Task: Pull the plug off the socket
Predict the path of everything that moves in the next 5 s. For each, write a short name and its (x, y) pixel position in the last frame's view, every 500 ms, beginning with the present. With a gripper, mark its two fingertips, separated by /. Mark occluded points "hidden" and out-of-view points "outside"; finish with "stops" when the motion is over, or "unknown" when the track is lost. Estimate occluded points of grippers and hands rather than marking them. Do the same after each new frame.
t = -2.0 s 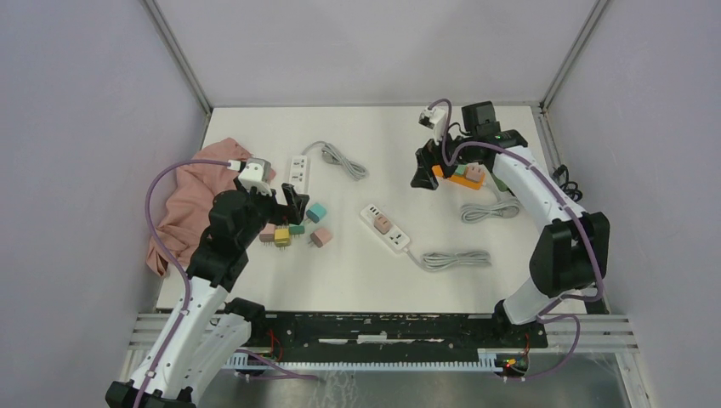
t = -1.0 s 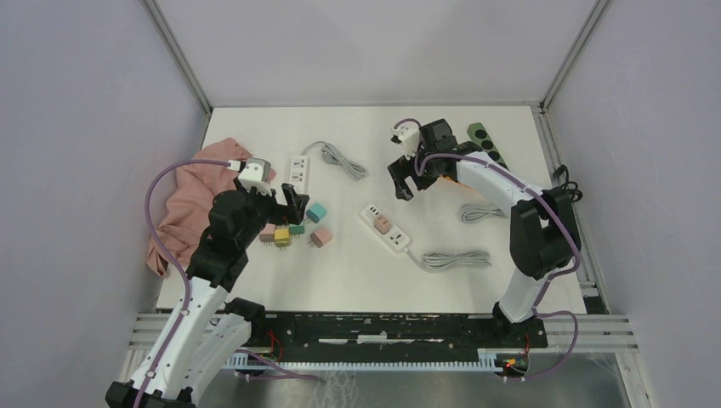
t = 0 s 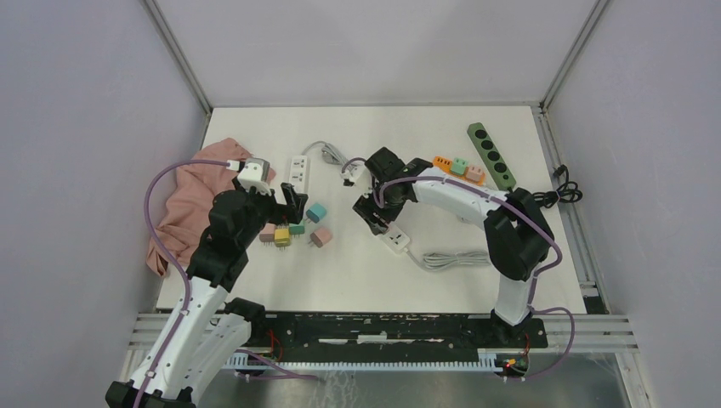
white power strip: (385, 229) (396, 238) (408, 247) (416, 252) (425, 257) (425, 257) (424, 258) stops
pink plug: hidden hidden (408, 243) (417, 249) (426, 255) (426, 255) (425, 256) stops
robot's left gripper: (274, 190)/(305, 195) (275, 190)/(305, 195) (300, 195)/(323, 205) (351, 224)/(368, 239) (355, 203)/(375, 218) (367, 241)/(383, 266) (388, 248)/(400, 275) (392, 251)/(402, 277) (402, 255)/(408, 273) stops
robot's right gripper: (375, 231)/(386, 215) (383, 229)/(386, 222) (411, 245)/(409, 237) (428, 256)/(425, 248) (432, 256)/(428, 248) (432, 258)/(429, 250) (430, 260)/(427, 252) (429, 260)/(426, 252) (428, 261)/(425, 254) (425, 265)/(420, 253) (423, 265)/(420, 256)

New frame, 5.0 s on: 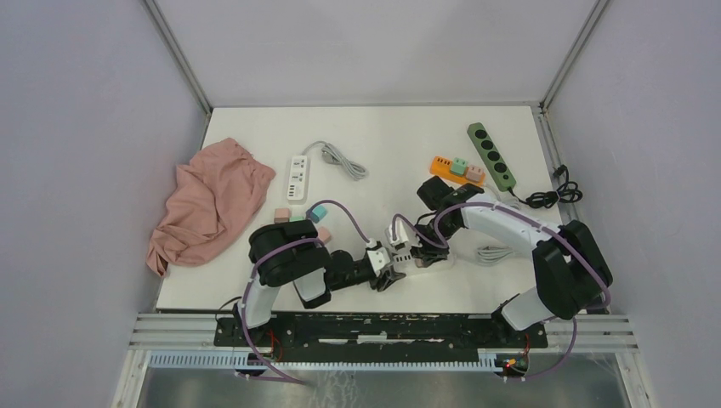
pink plug: (421, 259) (420, 257) (422, 250) (424, 242) (426, 235) (422, 235) (418, 236) (415, 238) (413, 239) hidden hidden
robot's left gripper: (399, 257)/(406, 274) (396, 255)/(403, 272) (395, 257)/(402, 273) (393, 256)/(400, 272) (388, 237)/(404, 261) (376, 236)/(394, 257) (370, 231)/(391, 245) (368, 230)/(389, 243) (387, 228)/(409, 237) (404, 235)/(420, 242) (405, 236)/(418, 242)
robot's right gripper: (423, 265)/(419, 256) (422, 262)/(419, 254) (422, 263)/(418, 254) (432, 257)/(428, 248) (426, 242)/(425, 234) (417, 239)/(417, 234) (415, 239)/(416, 236) (412, 240)/(414, 238) stops

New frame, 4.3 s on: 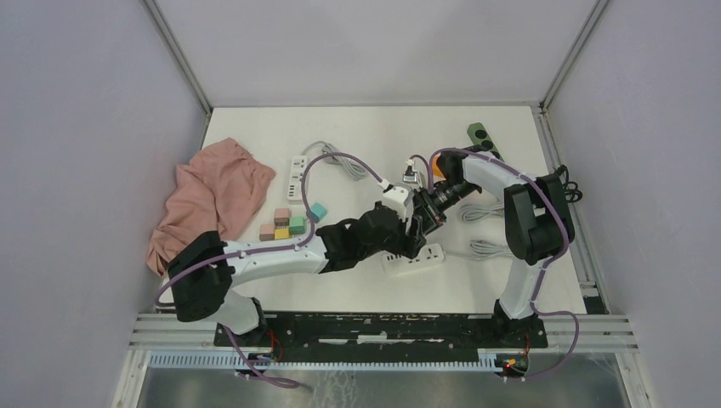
robot's left gripper: (402, 231)/(424, 240) (406, 235)/(419, 241) (391, 240)/(404, 246) (340, 229)/(353, 232) (315, 225)/(328, 224) (310, 223)/(322, 222) (307, 225)/(319, 222) (301, 232)/(313, 228) (296, 233)/(311, 229) (292, 232)/(313, 224) (300, 226)/(324, 218)
robot's right gripper: (409, 239)/(412, 240) (409, 238)/(411, 239) (410, 234)/(419, 234) (420, 227)/(430, 223) stops

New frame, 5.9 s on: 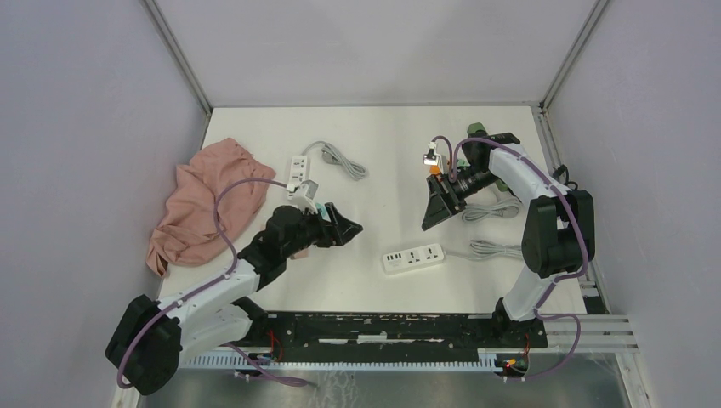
white power strip: (413, 259) (413, 259) (413, 259) (413, 259) (413, 259) (412, 256) (394, 242) (344, 214) hidden hidden (318, 172)
robot's left gripper: (343, 228)/(361, 228) (376, 243)/(394, 253) (397, 252)/(415, 271) (401, 253)/(419, 275) (407, 247)/(426, 271) (399, 246)/(411, 268) (387, 249)/(397, 263) (332, 210)/(348, 214) (329, 171)/(345, 170) (316, 174)/(343, 168) (322, 176)/(350, 171)
robot's right gripper: (423, 227)/(432, 223) (423, 226)/(432, 222) (424, 226)/(433, 222) (424, 226)/(434, 222) (432, 215)/(443, 213) (437, 210)/(448, 209) (439, 209)/(450, 208) (440, 208)/(451, 207) (440, 208)/(452, 206) stops

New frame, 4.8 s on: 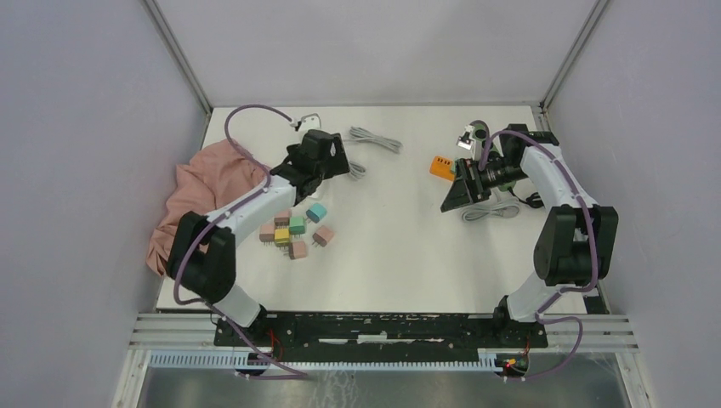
orange power strip: (457, 172) (457, 172) (457, 172) (457, 172) (457, 172) (457, 173) (454, 176) (442, 185) (418, 207) (405, 242) (403, 268)
green plug: (458, 166) (458, 166) (458, 166) (458, 166) (458, 167) (457, 169) (455, 171) (443, 178) (419, 199) (407, 235) (405, 261)
pink plug: hidden hidden (475, 174) (475, 174) (475, 174) (475, 174) hidden hidden (434, 200) (422, 228) (419, 251)
robot's left gripper: (314, 169)/(342, 161) (338, 175)/(362, 178) (325, 193)/(347, 213) (308, 196)/(334, 215) stops
robot's right gripper: (441, 208)/(452, 206) (449, 203)/(463, 187) (450, 174)/(465, 149) (464, 180)/(485, 160) (466, 186)/(483, 169) (468, 185)/(479, 172) (468, 186)/(476, 174) (457, 191)/(463, 179) (435, 209)/(435, 195) (424, 236)/(416, 220) (426, 263)/(414, 249)

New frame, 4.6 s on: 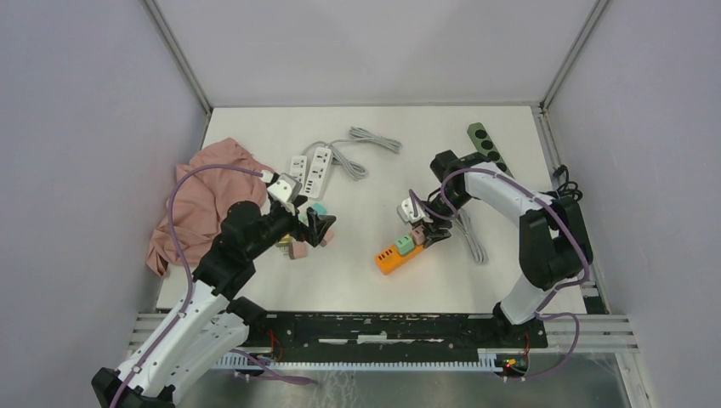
orange power strip: (401, 251) (403, 274) stops
green plug: (404, 245) (406, 267) stops
pink plug: (419, 236) (419, 257) (419, 257) (420, 257) (420, 257) (420, 257) (420, 257) (420, 257) (420, 257) (420, 257) hidden
robot's left gripper: (308, 198)/(334, 216) (309, 199)/(335, 217) (309, 199)/(335, 217) (309, 199)/(335, 217) (311, 201)/(337, 218) (327, 204)/(349, 218) (376, 250)/(393, 266) (372, 270)/(390, 295) (381, 270)/(403, 292) (384, 273)/(403, 293) (388, 276)/(401, 290)
robot's right gripper: (423, 245)/(414, 230) (425, 263)/(412, 249) (425, 263)/(410, 247) (428, 268)/(409, 247) (427, 269)/(406, 246) (427, 272)/(406, 249) (427, 272)/(406, 249) (427, 273)/(405, 250) (427, 274)/(405, 251) (426, 275)/(404, 254) (418, 274)/(399, 256)

